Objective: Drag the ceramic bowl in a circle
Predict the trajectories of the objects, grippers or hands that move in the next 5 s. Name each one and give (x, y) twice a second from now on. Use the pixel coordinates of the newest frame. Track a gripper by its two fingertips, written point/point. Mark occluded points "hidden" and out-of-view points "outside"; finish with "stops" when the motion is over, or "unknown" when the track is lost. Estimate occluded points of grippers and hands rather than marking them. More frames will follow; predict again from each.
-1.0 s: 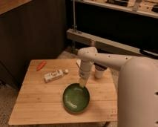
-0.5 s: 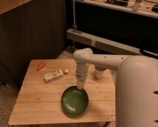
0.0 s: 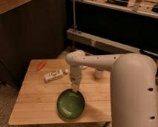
green ceramic bowl: (71, 104) (67, 106) (63, 105) (61, 100) (59, 98) (63, 98) (65, 98) (67, 98) (67, 99) (67, 99) (67, 100)
robot's right gripper: (74, 91)/(75, 89) (70, 92)/(71, 91) (65, 93)/(66, 92) (63, 87)/(64, 86) (62, 86)/(63, 84) (65, 86)/(65, 84) (67, 85)/(68, 84) (68, 85)/(69, 84) (68, 86)/(68, 84) (68, 86)/(69, 85) (67, 88)/(67, 86)

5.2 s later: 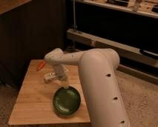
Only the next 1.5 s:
robot's right gripper: (66, 88)/(66, 86) (63, 88)/(63, 87) (63, 87)/(63, 86) (64, 86)/(64, 85)

